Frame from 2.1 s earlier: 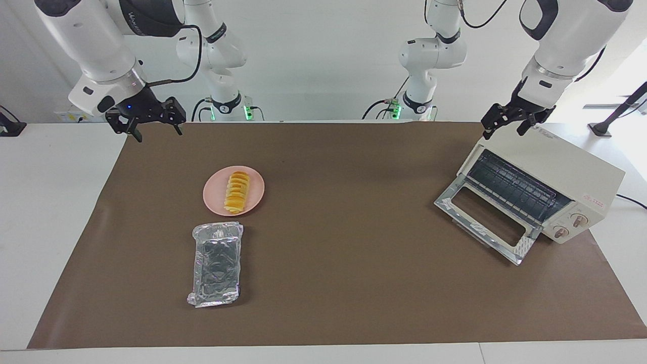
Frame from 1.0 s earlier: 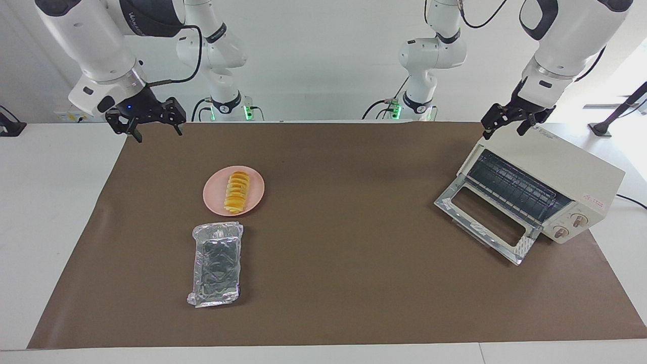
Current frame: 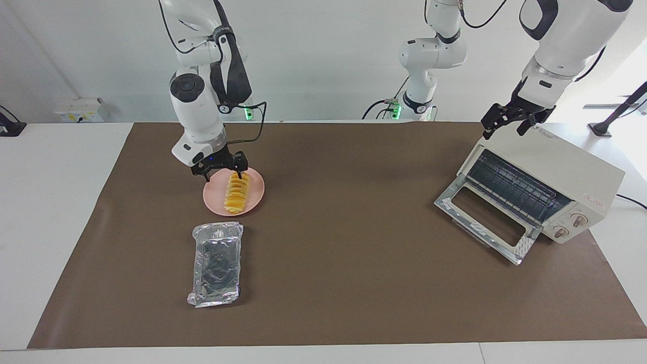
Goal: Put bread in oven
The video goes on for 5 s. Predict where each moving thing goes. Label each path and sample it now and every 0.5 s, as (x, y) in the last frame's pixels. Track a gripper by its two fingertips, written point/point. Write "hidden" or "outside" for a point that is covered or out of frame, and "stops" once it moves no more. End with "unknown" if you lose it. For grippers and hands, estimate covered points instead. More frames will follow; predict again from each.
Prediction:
yellow ridged bread: (237, 191) (237, 191) (238, 192) (237, 191) (234, 191) (222, 210) (222, 246) (219, 259) (221, 262) stops
robot's right gripper: (213, 185)/(241, 182) (219, 198)/(246, 195) (224, 202)/(248, 199) (233, 203)/(240, 202) (230, 200)/(233, 200) (216, 219)/(220, 219) (216, 257)/(221, 256) (211, 274)/(215, 273) (205, 274)/(223, 271) (182, 269)/(215, 262) (174, 275)/(207, 267)

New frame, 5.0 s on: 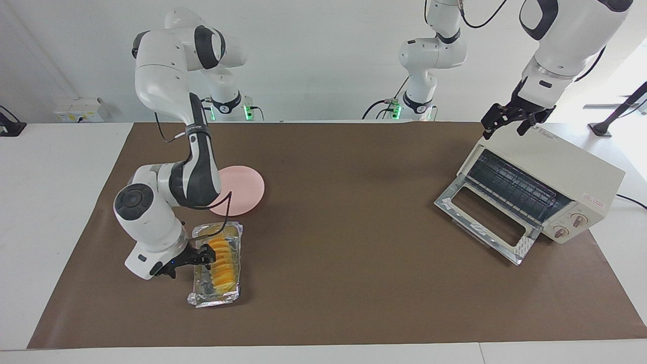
yellow ridged bread: (222, 265) (219, 264) (218, 261) (220, 250) (245, 227) (324, 205) (354, 206) stops
foil tray: (216, 264) (215, 264) (214, 262) (218, 250) (244, 228) (324, 205) (354, 205) (351, 202) stops
robot's left gripper: (489, 137)/(520, 132) (489, 137)/(520, 132) (489, 137)/(520, 132) (489, 137)/(520, 132) (489, 137)/(520, 132) (489, 137)/(520, 132) (489, 137)/(520, 132) (489, 137)/(520, 132) (489, 137)/(520, 132) (488, 139)/(520, 135) (445, 153)/(478, 152)
robot's right gripper: (174, 275)/(207, 267) (186, 275)/(202, 271) (195, 273)/(195, 272) (199, 252)/(200, 251) (248, 228)/(248, 228) (303, 212)/(303, 212) (331, 213)/(332, 213) (330, 209)/(333, 209) (312, 200)/(335, 200) (242, 199)/(274, 200) (195, 198)/(229, 195)

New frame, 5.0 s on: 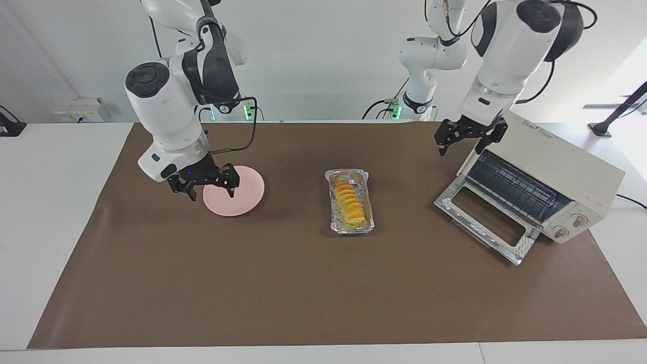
yellow ridged bread: (350, 203) (350, 203) (350, 203) (350, 203) (349, 203) (362, 204) (433, 205) (507, 205) (510, 207) (506, 203) (511, 201)
foil tray: (350, 201) (350, 201) (350, 201) (350, 201) (349, 201) (362, 202) (432, 206) (509, 206) (512, 208) (508, 204) (513, 202)
robot's left gripper: (445, 153)/(478, 152) (362, 201)/(394, 198) (320, 209)/(348, 206) (315, 203)/(341, 200) (320, 202)/(332, 201) (337, 204)/(338, 204) (407, 209)/(408, 208) (494, 216)/(494, 216) (491, 218)/(492, 218) (488, 212)/(489, 211) (495, 209)/(496, 208)
robot's right gripper: (195, 198)/(229, 195) (164, 187)/(201, 181) (148, 161)/(185, 156) (141, 144)/(178, 139) (131, 138)/(169, 134) stops

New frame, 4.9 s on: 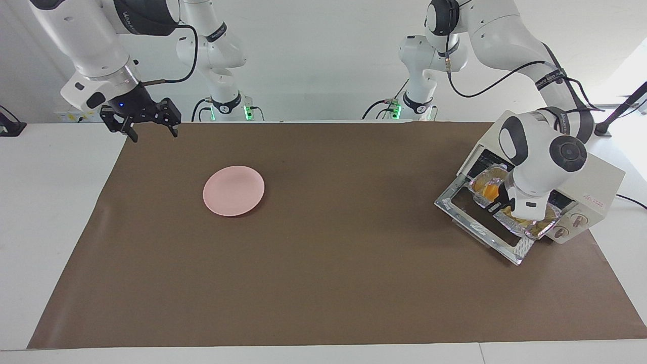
yellow ridged bread: (511, 201) (516, 197) (517, 195) (509, 192) (509, 191) (509, 188) stops
foil tray: (513, 202) (519, 199) (520, 197) (512, 193) (512, 192) (512, 189) stops
robot's left gripper: (494, 210)/(495, 209) (501, 203)/(501, 202) (502, 200)/(502, 200) (497, 199)/(497, 198) (497, 197)/(497, 197) (497, 193)/(497, 193) (496, 192)/(496, 192) (495, 197)/(505, 186) (506, 194)/(524, 176) (525, 173)/(547, 158) (537, 134)/(563, 127)

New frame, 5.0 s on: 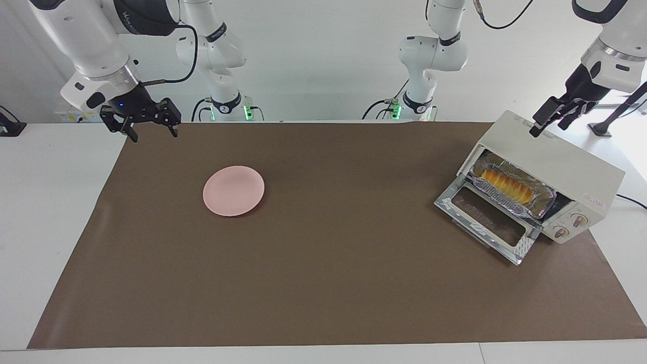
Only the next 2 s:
robot's left gripper: (537, 134)/(563, 127) (527, 140)/(555, 133) (509, 138)/(540, 132) (507, 135)/(537, 130) (502, 134)/(533, 130)

